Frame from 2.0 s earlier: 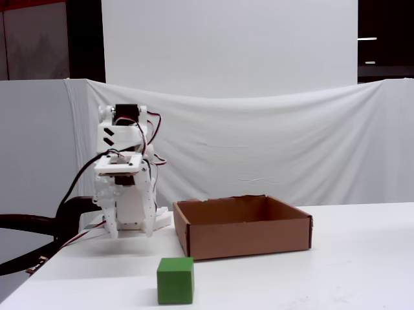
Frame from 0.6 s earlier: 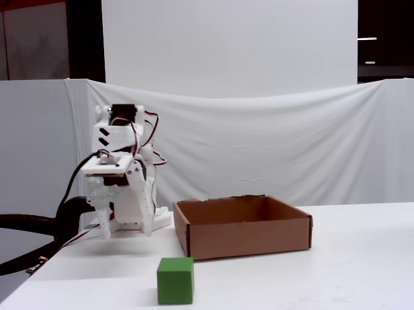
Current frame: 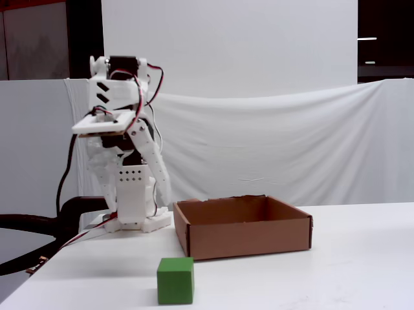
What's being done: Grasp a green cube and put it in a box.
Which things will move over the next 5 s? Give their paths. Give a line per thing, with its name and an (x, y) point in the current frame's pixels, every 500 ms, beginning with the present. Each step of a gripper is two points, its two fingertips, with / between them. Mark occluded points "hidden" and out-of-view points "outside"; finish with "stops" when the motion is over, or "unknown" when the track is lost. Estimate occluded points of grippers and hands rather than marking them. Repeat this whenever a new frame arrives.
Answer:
green cube: (175, 280) (175, 280) (175, 280) (176, 280) (177, 280) (171, 258) (187, 200) (213, 188) (214, 220) (212, 227) (212, 227)
white robot gripper: (113, 211)/(167, 204) (130, 242)/(192, 235) (144, 270)/(210, 261) (152, 279)/(205, 274) (158, 286)/(199, 284) (153, 263)/(193, 263) (169, 205)/(207, 203) (200, 194)/(229, 187) (203, 225)/(229, 218) (196, 229)/(229, 222) (180, 191)/(219, 184)

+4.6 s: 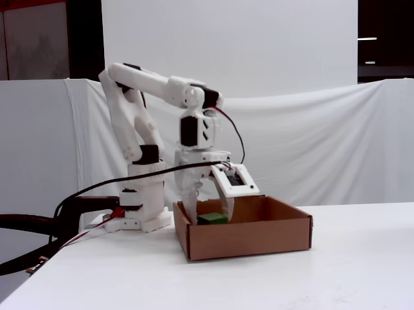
white robot gripper: (195, 228)/(229, 221) (176, 182)/(217, 175) (151, 185)/(191, 179) (124, 220)/(156, 217) (111, 237)/(138, 235) (110, 238)/(140, 237) (109, 238)/(143, 237) stops

